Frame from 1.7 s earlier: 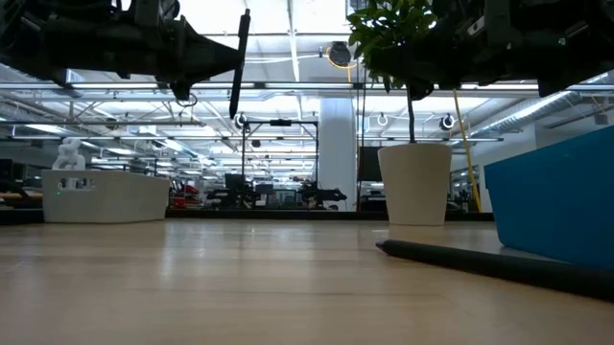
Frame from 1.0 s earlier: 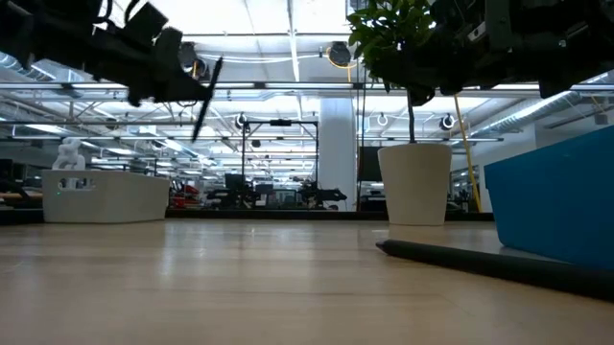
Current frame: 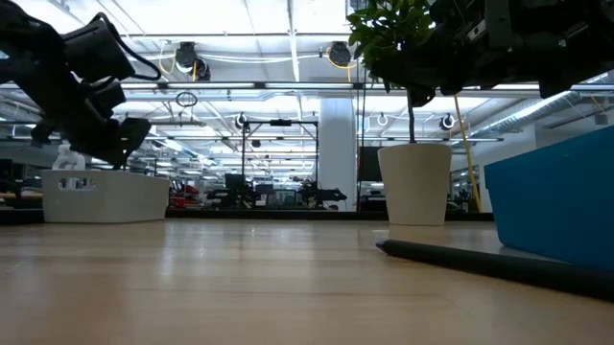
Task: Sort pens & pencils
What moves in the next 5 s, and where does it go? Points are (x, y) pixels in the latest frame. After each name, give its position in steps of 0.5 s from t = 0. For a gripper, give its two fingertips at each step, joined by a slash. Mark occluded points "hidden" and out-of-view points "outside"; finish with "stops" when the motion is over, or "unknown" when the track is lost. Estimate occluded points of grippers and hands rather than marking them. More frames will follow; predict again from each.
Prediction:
robot's left gripper: (124, 163)/(125, 163) (122, 165)/(129, 166) (116, 164)/(135, 166) (195, 95)/(204, 86) (225, 23)/(223, 17) (243, 57)/(243, 57) (222, 54)/(222, 54) (222, 55)/(222, 55) (222, 61)/(222, 61) (223, 68)/(223, 68) (223, 71)/(223, 71)
robot's right gripper: (369, 68)/(369, 68) (369, 68)/(369, 68) (369, 68)/(369, 68) (369, 68)/(369, 68) (369, 63)/(369, 63) (369, 63)/(369, 63) (369, 61)/(369, 61) (370, 68)/(370, 68) (359, 81)/(359, 81) (402, 138)/(402, 138) (437, 163)/(437, 163)

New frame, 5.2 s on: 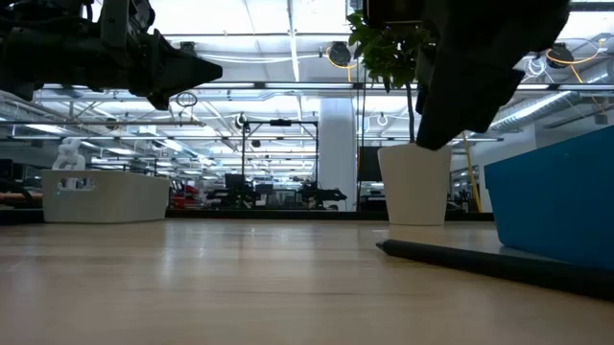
black pen: (503, 267) (503, 267) (503, 267) (500, 259) (477, 252) (370, 199) (302, 137) (291, 91) (280, 45) (276, 25) (277, 21)
robot's left gripper: (223, 71)/(223, 71) (223, 72)/(223, 72) (223, 75)/(223, 75) (223, 75)/(223, 75) (223, 76)/(223, 75) (223, 77)/(223, 75) (223, 83)/(223, 81) (251, 65)/(247, 38) (267, 57)/(264, 25) (281, 56)/(278, 28) (286, 45)/(282, 17)
robot's right gripper: (427, 131)/(425, 143) (411, 216)/(404, 232) (407, 227)/(412, 226) (410, 268)/(415, 264) (401, 264)/(401, 264) (252, 159)/(253, 160) (301, 45)/(301, 47) (317, 20)/(317, 21) outside outside outside

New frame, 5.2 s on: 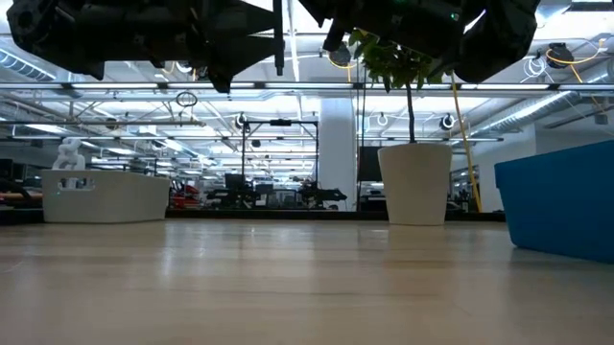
black pen: (277, 19) (277, 19) (277, 20) (273, 20) (265, 23) (225, 28) (179, 34) (170, 43) (158, 70) (133, 111) hidden
robot's left gripper: (286, 43)/(282, 19) (292, 38)/(291, 26) (314, 40)/(315, 23) (295, 33)/(295, 26) (295, 40)/(295, 37) (248, 39)/(249, 37) (188, 44)/(188, 42) (185, 50)/(185, 47) (179, 84)/(180, 82) (139, 132)/(143, 132) (133, 180)/(137, 180)
robot's right gripper: outside outside outside outside outside outside/(313, 8) (385, 4)/(376, 30) (385, 14)/(375, 39) (385, 14)/(375, 39) (384, 14)/(375, 40) (380, 22)/(373, 46)

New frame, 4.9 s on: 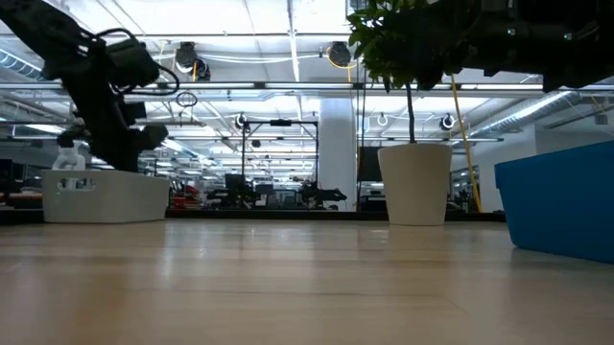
robot's left gripper: (133, 174)/(136, 174) (127, 183)/(140, 184) (194, 93)/(200, 87) (207, 23)/(207, 22) (191, 21)/(190, 20) (168, 31)/(168, 30) (138, 46)/(138, 46) (144, 55)/(144, 55) (151, 84)/(151, 84) (148, 86)/(146, 84) (149, 80)/(147, 78)
robot's right gripper: (381, 20)/(374, 44) (379, 23)/(373, 47) (379, 26)/(373, 50) (379, 27)/(373, 51) (379, 27)/(373, 51) (375, 42)/(374, 50) (374, 50)/(374, 50) (374, 50)/(374, 50) (374, 53)/(374, 53) (381, 52)/(381, 52) (454, 48)/(454, 48)

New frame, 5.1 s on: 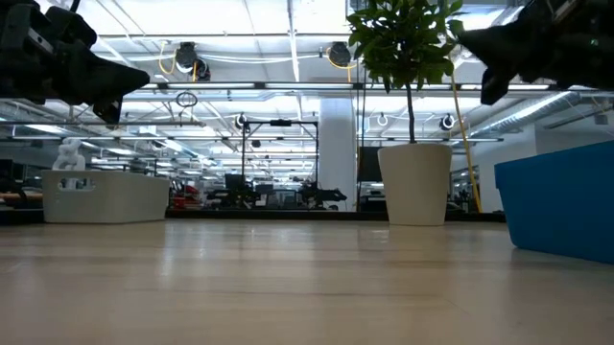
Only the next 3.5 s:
robot's right gripper: (457, 49)/(457, 49) (484, 80)/(484, 80) (490, 124)/(490, 124) stops

